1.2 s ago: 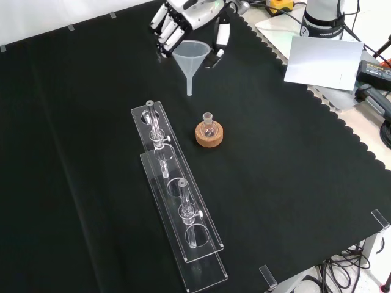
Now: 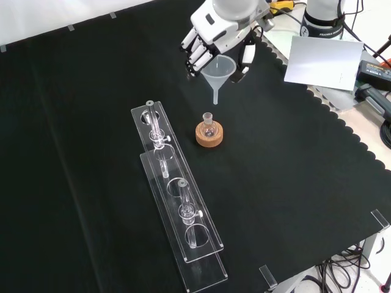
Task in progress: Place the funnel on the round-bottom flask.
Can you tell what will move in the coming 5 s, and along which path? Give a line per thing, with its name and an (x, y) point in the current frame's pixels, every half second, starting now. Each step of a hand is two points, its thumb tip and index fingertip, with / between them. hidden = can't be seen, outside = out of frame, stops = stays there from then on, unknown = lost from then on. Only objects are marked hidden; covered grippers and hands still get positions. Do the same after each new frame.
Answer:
translucent plastic funnel: (218, 74) (217, 80) (214, 81) (212, 87) (210, 90) (208, 94) (206, 99) (206, 102) (206, 106) stops
white five-fingered robot hand: (233, 80)/(194, 75) (232, 86)/(194, 82) (229, 87)/(191, 84) (227, 92)/(190, 89) (225, 95)/(188, 93) (223, 98)/(186, 96) (221, 103)/(185, 101) (222, 106)/(185, 105) (222, 109)/(185, 108) (232, 111)/(177, 113) (231, 98)/(174, 96)

